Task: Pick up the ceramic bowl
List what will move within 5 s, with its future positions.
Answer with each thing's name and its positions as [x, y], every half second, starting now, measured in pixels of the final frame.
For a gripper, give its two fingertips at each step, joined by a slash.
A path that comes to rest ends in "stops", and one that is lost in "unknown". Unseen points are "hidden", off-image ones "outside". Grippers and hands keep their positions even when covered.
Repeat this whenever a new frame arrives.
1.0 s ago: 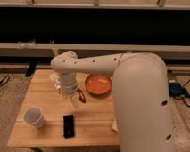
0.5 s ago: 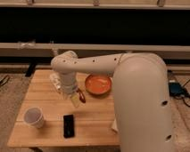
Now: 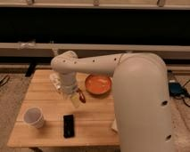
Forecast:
orange ceramic bowl: [98, 84] [98, 84] [98, 84] [98, 84] [98, 84] [98, 84] [98, 84] [98, 84] [97, 83] [94, 82] [92, 80]
robot's right gripper: [77, 109]/[64, 101] [77, 109]/[64, 101] [77, 109]/[64, 101] [77, 109]/[64, 101] [82, 103]/[70, 95] [93, 93]/[83, 85] [100, 94]/[92, 84] [101, 97]/[95, 87] [99, 96]/[97, 91] [98, 90]/[97, 89] [96, 86]/[96, 85]

